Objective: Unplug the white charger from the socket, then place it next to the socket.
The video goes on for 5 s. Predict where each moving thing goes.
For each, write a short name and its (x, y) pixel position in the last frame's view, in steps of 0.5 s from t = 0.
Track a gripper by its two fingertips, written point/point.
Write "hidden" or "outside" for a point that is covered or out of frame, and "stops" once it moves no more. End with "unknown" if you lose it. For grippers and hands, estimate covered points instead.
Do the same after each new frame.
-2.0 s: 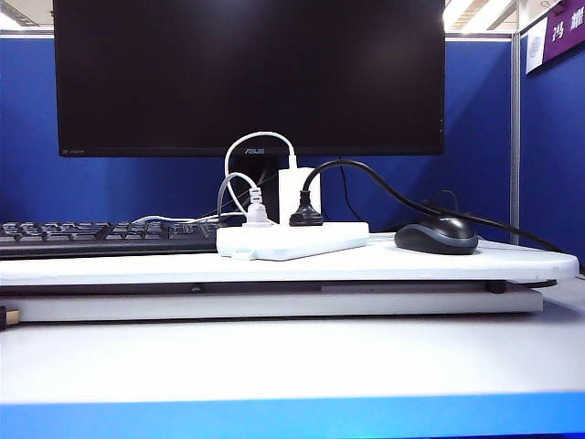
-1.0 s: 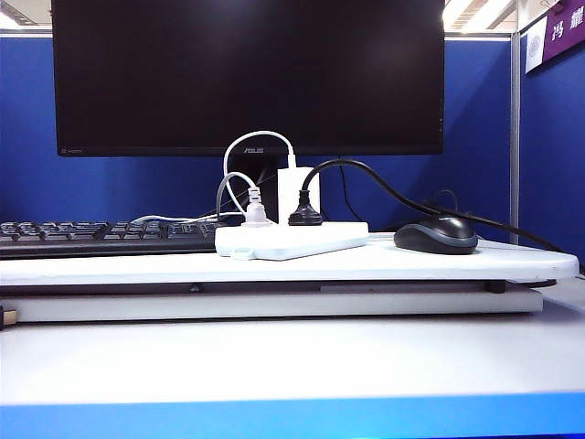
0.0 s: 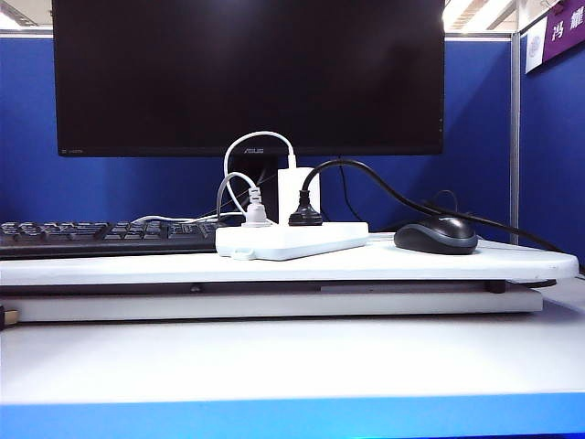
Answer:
white power strip: (292, 240) (292, 240) (292, 240) (292, 240) (292, 240) (292, 240) (296, 240) (301, 239) (304, 239) stops
robot's left gripper: outside (132, 3)/(132, 3) (238, 83)/(238, 83) (254, 141)/(254, 141) (268, 169)/(268, 169) (269, 168)/(269, 168) (269, 168)/(269, 168) (269, 168)/(269, 168) (269, 168)/(269, 168) (272, 163)/(272, 163) (284, 148)/(284, 148)
robot's right gripper: outside outside (327, 51)/(327, 51) (297, 125)/(325, 134) (288, 142)/(316, 148) (280, 168)/(306, 173) (275, 179)/(301, 183) (285, 181)/(312, 183) (291, 180)/(318, 180) (295, 181)/(315, 181) (298, 182)/(312, 182)

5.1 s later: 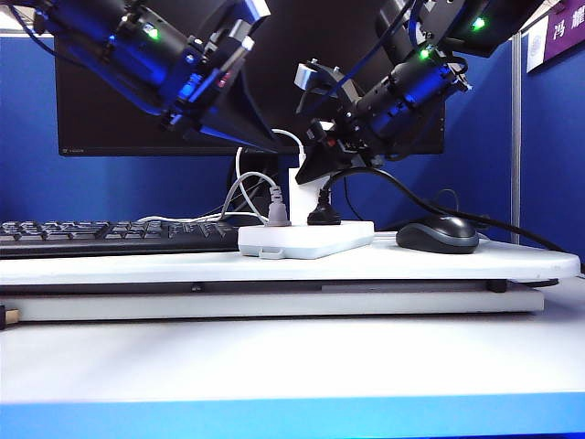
white charger: (310, 196) (310, 196) (310, 196) (310, 196) (310, 196) (312, 195) (315, 195) (317, 193) (317, 190) (317, 188) (316, 185)
robot's left gripper: (288, 149)/(288, 149) (313, 215)/(313, 215) (310, 217)/(310, 217) (311, 225)/(311, 225) (322, 229)/(322, 229) stops
robot's right gripper: (298, 182)/(312, 182) (297, 181)/(311, 182) (297, 181)/(310, 181) (296, 180)/(309, 181) (296, 180)/(309, 181) (296, 178)/(310, 180) (299, 176)/(313, 178) (300, 173)/(314, 175) (302, 169)/(315, 171) (300, 166)/(314, 168) (298, 162)/(312, 164)

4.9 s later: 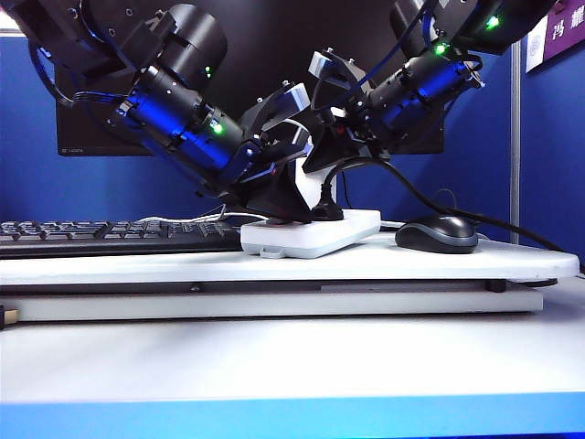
white charger: (316, 186) (315, 185) (314, 183) (315, 178) (317, 175) (309, 170) (297, 148) (322, 92) (350, 76) (376, 96) (377, 167)
robot's left gripper: (324, 229)/(324, 229) (324, 229)/(324, 229) (324, 229)/(324, 229) (324, 228)/(324, 228) (324, 228)/(324, 228) (325, 227)/(325, 227) (325, 233)/(325, 233) (313, 214)/(313, 214) (275, 58)/(275, 58) (253, 18)/(253, 18) (252, 18)/(252, 18)
robot's right gripper: (298, 162)/(312, 165) (297, 160)/(311, 163) (297, 160)/(311, 161) (298, 154)/(311, 156) (300, 149)/(313, 151) (295, 148)/(307, 147) (286, 123)/(298, 123) (310, 78)/(324, 82) (339, 18)/(355, 32) (363, 68)/(384, 87) (363, 141)/(386, 158)

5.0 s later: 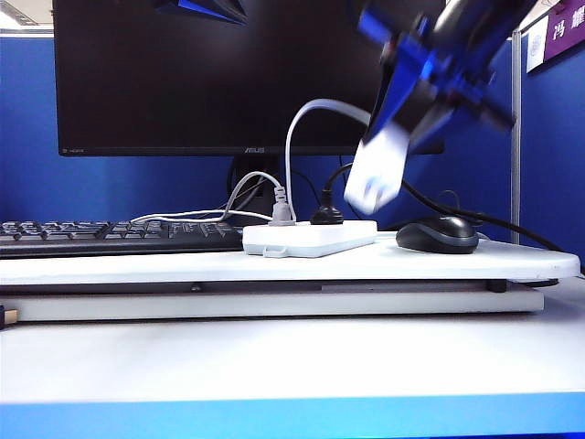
white charger: (377, 166) (363, 214) (362, 218) (373, 227) (377, 233) stops
robot's left gripper: (252, 18)/(252, 18) (252, 20)/(252, 20) (252, 21)/(252, 21) (253, 21)/(253, 21) (253, 21)/(253, 21) outside outside outside (2, 105)/(2, 105) (13, 214)/(13, 214) (4, 258)/(4, 258)
robot's right gripper: (364, 140)/(386, 157) (355, 199)/(376, 215) (355, 202)/(377, 219) (359, 179)/(396, 207) (375, 141)/(392, 155) outside outside (575, 16)/(575, 17) outside outside outside

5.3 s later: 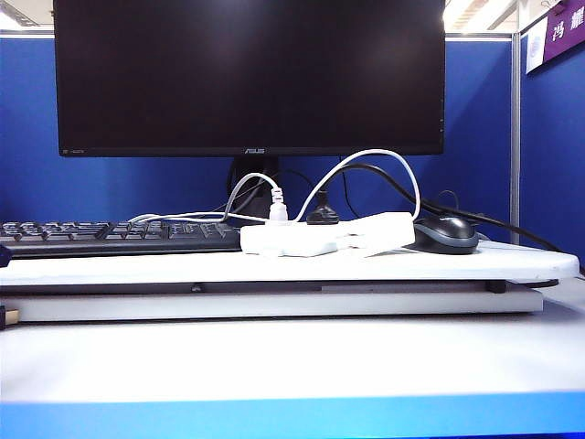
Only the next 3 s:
robot's left gripper: (4, 258)/(4, 258) (4, 258)/(4, 258) outside outside outside outside outside

